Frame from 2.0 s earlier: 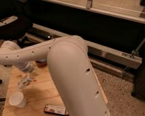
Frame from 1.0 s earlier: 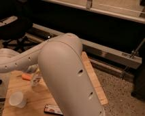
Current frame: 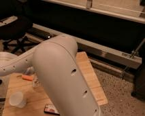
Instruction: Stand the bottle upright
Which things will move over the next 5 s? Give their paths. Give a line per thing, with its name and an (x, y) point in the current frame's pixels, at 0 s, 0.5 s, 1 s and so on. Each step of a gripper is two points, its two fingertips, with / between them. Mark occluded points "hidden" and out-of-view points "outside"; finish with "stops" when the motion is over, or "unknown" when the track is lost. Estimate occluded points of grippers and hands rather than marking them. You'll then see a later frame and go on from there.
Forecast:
clear plastic bottle: (37, 82) (36, 82) (36, 82) (36, 82) (36, 81) (35, 80) (35, 78) stops

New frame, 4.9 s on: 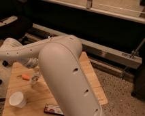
clear plastic bottle: (35, 78) (35, 79) (32, 87) (33, 87) (32, 86) (31, 85) (34, 86) (35, 88) hidden hidden hidden
robot's right gripper: (43, 72)/(43, 67) (43, 71)/(43, 69) (39, 75)/(38, 75) (39, 74)/(38, 73) (37, 75)/(37, 74) (36, 74)/(36, 74) (38, 73)/(38, 72) (39, 74)/(38, 74) (38, 76)/(38, 75) stops

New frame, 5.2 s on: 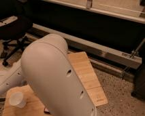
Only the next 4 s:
clear plastic bottle: hidden hidden hidden (33, 91) hidden hidden hidden hidden (42, 79)
robot's right gripper: (38, 76)/(37, 75) (38, 76)/(37, 75) (38, 76)/(37, 75) (43, 81)/(39, 74) (45, 78)/(36, 67) (45, 78)/(36, 66) (45, 78)/(36, 66) (45, 78)/(36, 66) (46, 75)/(40, 61)

